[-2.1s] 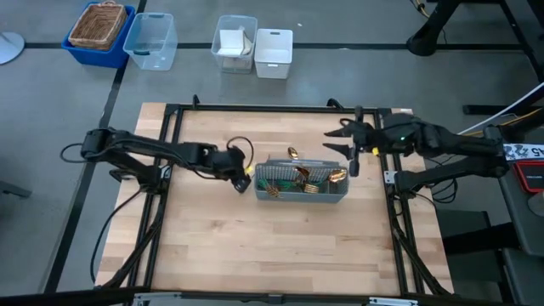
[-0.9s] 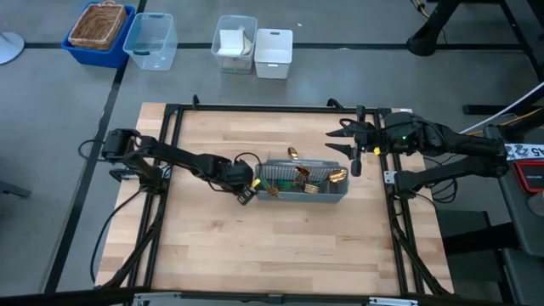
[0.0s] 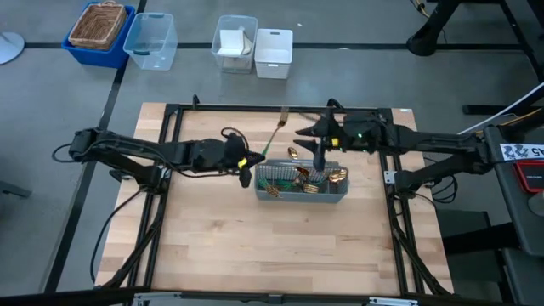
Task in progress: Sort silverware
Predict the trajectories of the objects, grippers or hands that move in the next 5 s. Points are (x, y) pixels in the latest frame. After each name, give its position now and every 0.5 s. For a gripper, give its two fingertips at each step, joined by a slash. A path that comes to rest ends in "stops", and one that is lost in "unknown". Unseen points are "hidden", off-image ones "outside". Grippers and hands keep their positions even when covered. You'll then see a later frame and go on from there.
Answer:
gold fork with green handle: (274, 134) (276, 139) (276, 142) (277, 144) (281, 152) (285, 162) (286, 173) (283, 183) stops
robot's left gripper: (265, 156)/(265, 156) (267, 161)/(267, 161) (267, 161)/(267, 161) (267, 159)/(267, 162) (261, 157)/(263, 163) (258, 155)/(260, 162) (257, 155)/(260, 162) (256, 151)/(259, 157) (255, 134)/(259, 137) (261, 130)/(264, 132) (277, 131)/(279, 131)
robot's right gripper: (294, 140)/(297, 133) (293, 128)/(293, 122) (283, 137)/(281, 131) (282, 137)/(282, 136) (283, 147)/(283, 147) (288, 161)/(288, 161) (289, 163)/(288, 161) (288, 151)/(287, 149) (307, 113)/(308, 111) (349, 141)/(351, 139) (337, 136)/(337, 134)

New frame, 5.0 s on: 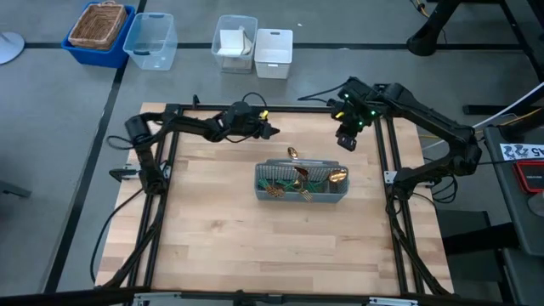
robot's left gripper: (277, 131)/(279, 131) (284, 139)/(288, 140) (287, 139)/(291, 141) (286, 140)/(290, 140) (283, 131)/(287, 131) (277, 123)/(281, 123) (265, 116)/(269, 116) (260, 115)/(264, 116) stops
robot's right gripper: (337, 136)/(337, 134) (333, 140)/(333, 137) (333, 140)/(333, 138) (330, 134)/(330, 131) (315, 125)/(315, 123) (304, 132)/(304, 131) (288, 133)/(288, 131) (287, 145)/(287, 142) (289, 151)/(289, 149) (288, 147)/(289, 146) (289, 148)/(291, 144)

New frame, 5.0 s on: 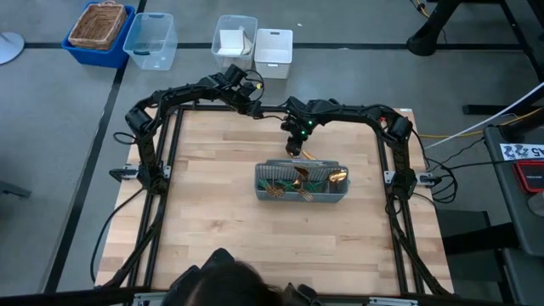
gold spoon with green handle: (301, 162) (301, 162) (301, 162) (301, 162) (301, 161) (301, 160) (300, 158) (295, 154) (284, 115) (279, 84) (278, 83)
gold knife with green handle: (320, 166) (322, 166) (322, 166) (322, 166) (322, 166) (323, 166) (331, 164) (350, 157) stops
robot's left gripper: (259, 117)/(263, 118) (259, 117)/(263, 118) (259, 117)/(263, 118) (259, 117)/(263, 118) (259, 117)/(263, 118) (259, 117)/(263, 118) (259, 116)/(263, 117) (251, 99)/(254, 100) (237, 88)/(239, 91) (254, 88)/(256, 91) (255, 69)/(259, 71)
robot's right gripper: (289, 148)/(291, 144) (299, 156)/(303, 150) (296, 163)/(299, 157) (300, 162)/(303, 156) (298, 159)/(301, 153) (298, 161)/(301, 155) (299, 159)/(299, 159) (290, 152)/(290, 152) (277, 113)/(277, 112) (274, 79)/(275, 78) (274, 78)/(274, 77)

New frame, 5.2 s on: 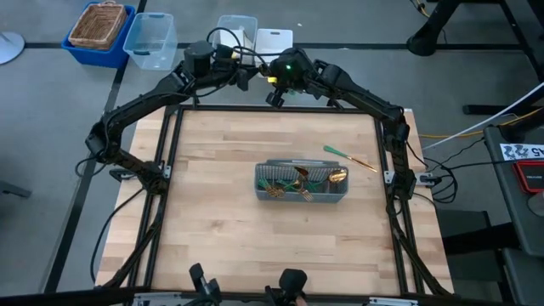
gold spoon with green handle: (278, 82) (278, 82) (278, 82) (277, 82) (282, 93) (303, 139) (310, 170) (312, 174) (316, 178) stops
robot's left gripper: (256, 68)/(260, 70) (267, 73)/(271, 75) (270, 72)/(270, 73) (270, 72)/(271, 72) (280, 86)/(280, 86) (308, 135)/(308, 136) (316, 167)/(316, 168) (311, 170)/(312, 172) (312, 169)/(312, 172) (311, 163)/(312, 169) (278, 130)/(280, 136)
robot's right gripper: (273, 76)/(273, 76) (271, 77)/(272, 77) (271, 77)/(272, 76) (271, 79)/(273, 75) (302, 78)/(305, 73) (338, 83)/(341, 78) (344, 94)/(347, 90) (344, 94)/(347, 90) (344, 94)/(347, 89) (345, 93)/(348, 88) (352, 116)/(355, 113)

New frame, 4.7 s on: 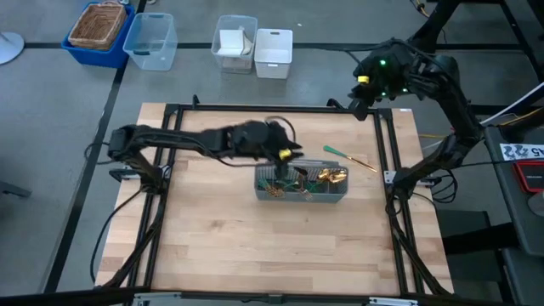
robot's left gripper: (303, 149)/(305, 154) (268, 124)/(270, 130) (260, 111)/(262, 117) (256, 104)/(259, 109) stops
robot's right gripper: (348, 95)/(352, 91) (349, 131)/(352, 128) (351, 154)/(353, 151) (348, 154)/(351, 151) (349, 156)/(351, 153) (348, 156)/(350, 153) (348, 156)/(350, 153) (346, 156)/(348, 152) (343, 151)/(345, 148) (345, 154)/(347, 151) (342, 156)/(344, 153)

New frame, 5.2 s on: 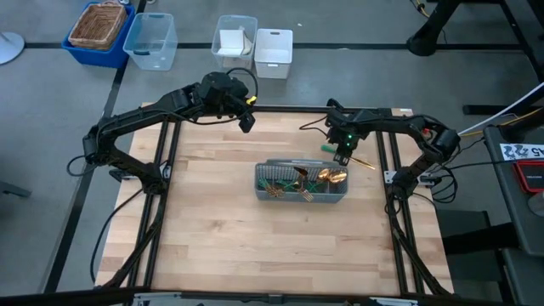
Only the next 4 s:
gold knife with green handle: (348, 157) (348, 157) (348, 157) (348, 157) (347, 157) (341, 152) (334, 147) stops
robot's right gripper: (343, 154)/(344, 150) (344, 156)/(345, 152) (344, 157)/(346, 153) (344, 158)/(346, 155) (344, 159)/(345, 158) (335, 151)/(335, 150) (329, 142)/(329, 141) (330, 147)/(332, 143) (333, 147)/(335, 143)

